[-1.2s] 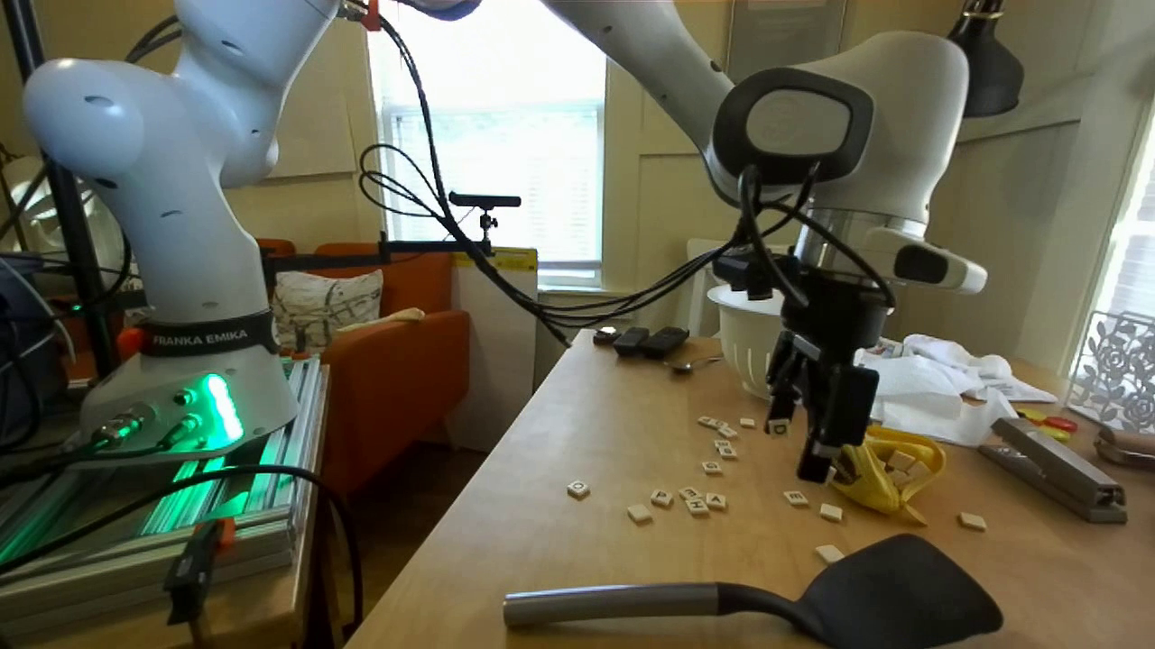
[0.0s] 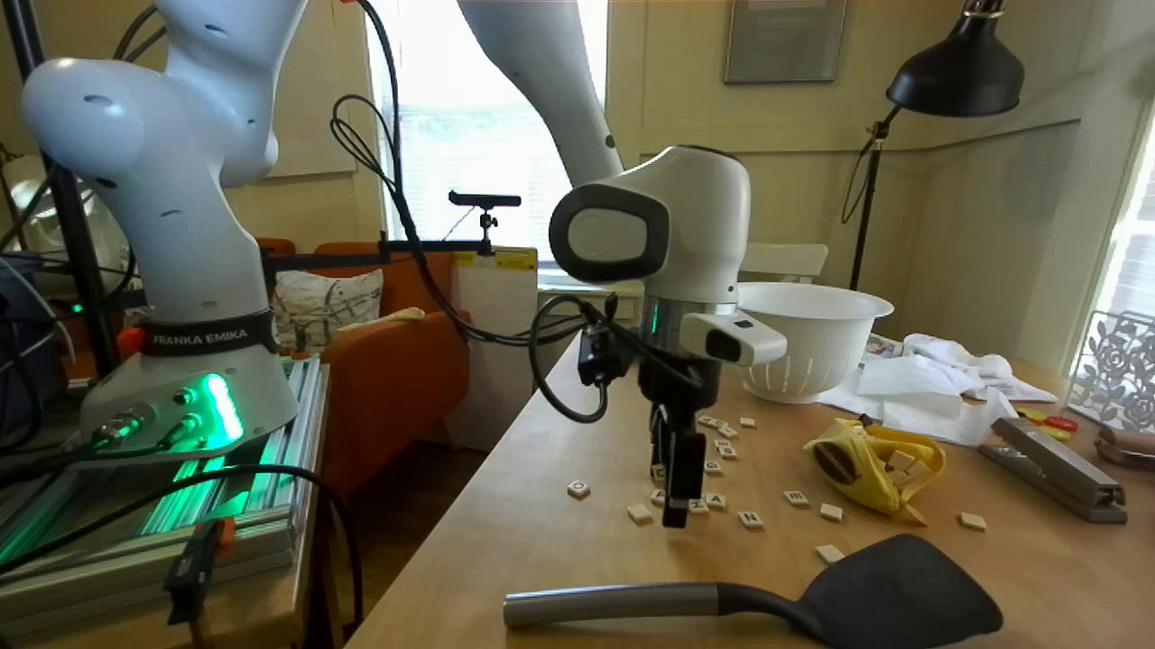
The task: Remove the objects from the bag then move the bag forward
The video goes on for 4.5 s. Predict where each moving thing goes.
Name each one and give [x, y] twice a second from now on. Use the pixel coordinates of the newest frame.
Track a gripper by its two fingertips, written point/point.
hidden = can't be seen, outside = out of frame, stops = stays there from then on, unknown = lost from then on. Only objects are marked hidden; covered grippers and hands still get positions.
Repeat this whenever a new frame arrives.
small cream letter tile: [661, 472] [662, 475] [664, 477] [664, 478] [664, 478] [664, 478] [663, 477] [661, 476] [682, 481] [686, 481]
gripper: [673, 523]/[660, 478] [674, 518]/[659, 474] [670, 464]/[652, 429] [668, 467]/[651, 435] [659, 490]/[644, 455] [676, 506]/[657, 471] [684, 507]/[664, 472] [673, 502]/[654, 466] [660, 465]/[644, 433] [636, 384]/[626, 361]

